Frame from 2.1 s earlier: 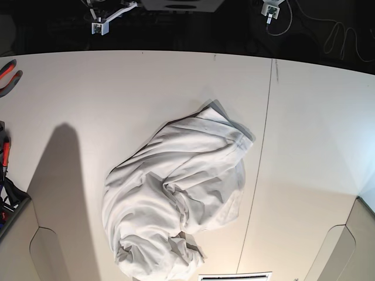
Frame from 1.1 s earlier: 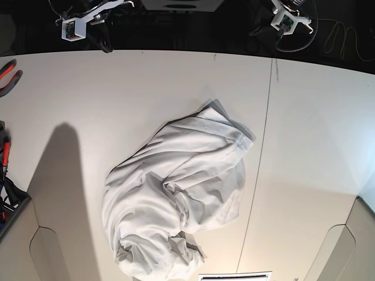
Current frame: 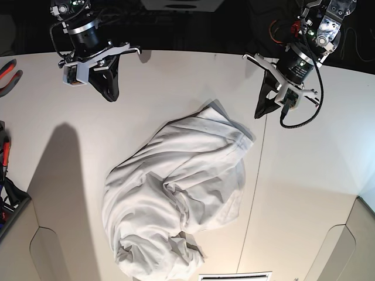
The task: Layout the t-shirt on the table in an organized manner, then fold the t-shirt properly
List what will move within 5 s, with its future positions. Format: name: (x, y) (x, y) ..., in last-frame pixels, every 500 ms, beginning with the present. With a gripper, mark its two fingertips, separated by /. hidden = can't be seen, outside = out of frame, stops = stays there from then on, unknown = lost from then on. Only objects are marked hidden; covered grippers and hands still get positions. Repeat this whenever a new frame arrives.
white t-shirt: (173, 192) (173, 192) (173, 192) (173, 192) (173, 192) (173, 192) (173, 192) (173, 192) (173, 192) (171, 196) (166, 202)
robot's left gripper: (257, 113)/(256, 113) (251, 113)/(250, 113) (244, 132)/(230, 121) (263, 161)/(247, 153) (261, 147)/(245, 139) (260, 147)/(243, 140) (257, 157)/(239, 150) (243, 156)/(226, 150) (243, 143)/(226, 136) (236, 142)/(234, 141) (212, 172)/(210, 171)

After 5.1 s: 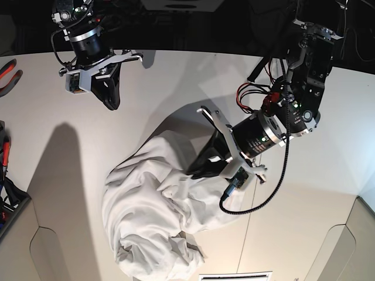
white t-shirt: (166, 203) (183, 198) (200, 193) (212, 188) (213, 183) (206, 169) (203, 160) (203, 159) (203, 159) (201, 161) (200, 162)
robot's left gripper: (198, 172)/(196, 170) (207, 128)/(205, 125) (291, 143)/(289, 142) (323, 132)/(321, 131) (322, 138)/(320, 137) (323, 147)/(321, 146) (323, 150)/(321, 149) (322, 152)/(320, 151) (322, 152)/(319, 152) (321, 155)/(319, 154) (323, 155)/(321, 154)
robot's right gripper: (117, 109)/(117, 109) (114, 149)/(114, 149) (124, 204)/(124, 204) (143, 212)/(143, 212) (146, 169)/(146, 169) (144, 130)/(144, 130) (132, 183)/(131, 183) (129, 208)/(107, 212) (124, 214)/(103, 216) (117, 210)/(116, 211) (156, 253)/(155, 253)

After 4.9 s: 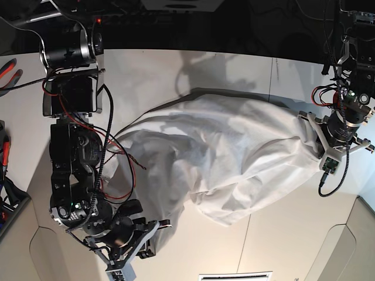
white t-shirt: (200, 162) (204, 161) (208, 161) (199, 178) (190, 193) (195, 187) (198, 192) (201, 196) (201, 189) (202, 183) (202, 231)
robot's left gripper: (322, 155)/(320, 154) (327, 157)/(325, 156) (327, 157)/(325, 156) (359, 196)/(356, 195) (361, 215)/(359, 214) (360, 261)/(358, 261) outside (343, 232)/(342, 231) (354, 169)/(353, 169) (344, 138)/(343, 138) outside
robot's right gripper: (148, 254)/(147, 254) (173, 238)/(172, 238) (198, 226)/(198, 226) (76, 244)/(76, 244) (47, 240)/(47, 240) (81, 274)/(81, 274) outside (107, 238)/(107, 238) (51, 166)/(51, 166) (46, 147)/(46, 147) outside

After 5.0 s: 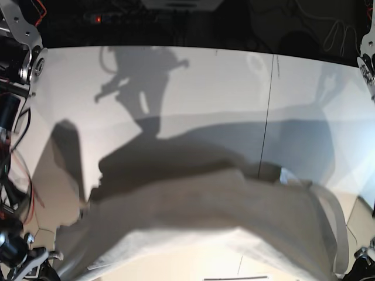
white t-shirt: (202, 227) (207, 260) (211, 230) (211, 183) (212, 167) (220, 158) (229, 154) (233, 153) (233, 153) (233, 153) (227, 152)
robot's left gripper: (344, 275)/(343, 275) outside (328, 210)/(326, 210) (339, 138)/(337, 137) (348, 117)/(347, 116) (362, 118)/(352, 116) outside outside/(373, 125) (353, 146)/(342, 145) (295, 147)/(294, 147) (309, 143)/(309, 143)
robot's right gripper: (60, 276)/(59, 276) outside (104, 169)/(103, 169) (92, 108)/(91, 108) (71, 101)/(71, 101) (73, 93)/(68, 92) (40, 134)/(32, 134) (40, 137)/(32, 137) (102, 134)/(102, 134) (179, 114)/(179, 114) (158, 84)/(157, 84)

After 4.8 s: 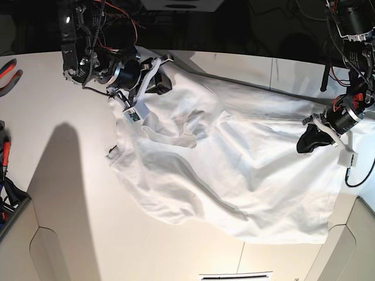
white t-shirt: (233, 153) (216, 149) (215, 148) (214, 148) (214, 148) (214, 148) (209, 152) (205, 150) stops
robot's left gripper: (302, 147)/(302, 147) (329, 146)/(324, 145) (348, 131)/(336, 127) (347, 104)/(335, 100) (347, 104)/(335, 100) (347, 104)/(335, 100) (350, 93)/(337, 88) (364, 72)/(349, 63) (341, 72)/(324, 56) (329, 66)/(315, 47) (325, 65)/(324, 64)
robot's right gripper: (168, 92)/(168, 92) (118, 93)/(117, 93) (105, 114)/(93, 118) (89, 93)/(78, 97) (106, 71)/(95, 76) (112, 71)/(111, 72) (81, 100)/(79, 101) (73, 101)/(71, 101) stops

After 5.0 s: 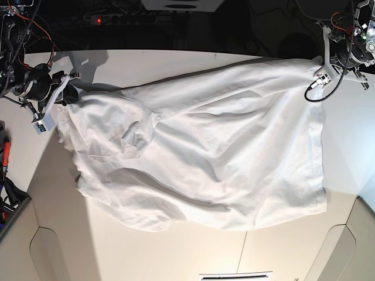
white t-shirt: (203, 150) (198, 149) (195, 148) (193, 148) (190, 143) (188, 143) (188, 143) (188, 143) (188, 142) (186, 133) (187, 128)
robot's left gripper: (325, 65)/(324, 64) (343, 93)/(342, 93) (358, 104)/(357, 104) (349, 117)/(349, 117) (347, 111)/(346, 111) (359, 122)/(344, 114) (366, 135)/(353, 128) (296, 121)/(295, 121) (298, 99)/(297, 99) (302, 81)/(301, 81) (307, 82)/(306, 82)
robot's right gripper: (75, 102)/(73, 102) (61, 121)/(59, 122) (30, 108)/(29, 108) (75, 124)/(73, 124) (64, 120)/(62, 119) (63, 119)/(49, 119) (57, 156)/(42, 156) (68, 146)/(67, 146) (69, 117)/(69, 117) (75, 99)/(75, 99) (70, 105)/(70, 105)

